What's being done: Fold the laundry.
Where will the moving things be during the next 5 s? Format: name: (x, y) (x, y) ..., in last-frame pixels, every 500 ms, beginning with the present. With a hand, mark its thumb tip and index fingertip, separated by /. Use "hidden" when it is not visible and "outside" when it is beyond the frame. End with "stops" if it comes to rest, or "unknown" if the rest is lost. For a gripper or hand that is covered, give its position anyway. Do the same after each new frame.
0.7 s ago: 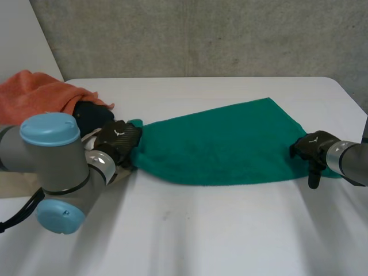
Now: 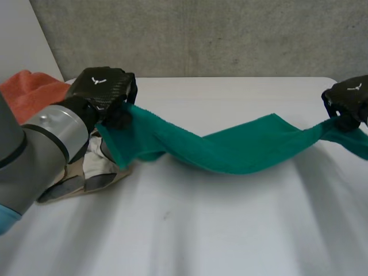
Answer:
green towel: (235, 144) (234, 147) (233, 150) (233, 153) (232, 140) (229, 111) (229, 108) (232, 72) (227, 141) (230, 152) (233, 162)
left robot hand: (126, 121)/(130, 107) (132, 134)/(138, 120) (138, 148)/(146, 133) (144, 162)/(155, 146) (135, 144)/(145, 130) (114, 106)/(121, 93) (126, 132)/(133, 122) outside (134, 146)/(142, 133) (131, 159)/(139, 147) (128, 171)/(137, 160)
right robot hand: (342, 126)/(333, 118) (330, 141)/(322, 133) (318, 156)/(310, 147) (306, 171)/(298, 162) (325, 152)/(319, 143) (361, 110)/(359, 99) (359, 131)/(350, 123) outside (306, 169)/(297, 159) (324, 173)/(314, 163) (343, 176)/(331, 168)

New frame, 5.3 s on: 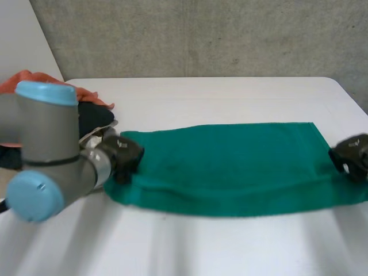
green towel: (235, 169) (237, 158) (238, 152) (233, 150) (234, 151) (236, 151) (236, 151) (236, 151) (235, 150) stops
left robot hand: (126, 179)/(136, 168) (135, 146)/(142, 136) (136, 132)/(142, 122) (135, 130)/(141, 120) (136, 128)/(142, 118) (137, 128)/(143, 118) (137, 129)/(143, 120) (135, 128)/(141, 120) (135, 122)/(141, 114) (130, 121)/(137, 113) (132, 116)/(139, 108)
right robot hand: (354, 178)/(341, 170) (329, 159)/(318, 141) (318, 157)/(313, 140) (318, 147)/(313, 135) (328, 141)/(317, 120) (321, 171)/(306, 150) (327, 156)/(321, 153) (320, 170)/(309, 156) (321, 145)/(315, 140) (316, 171)/(307, 157) (316, 150)/(310, 142)

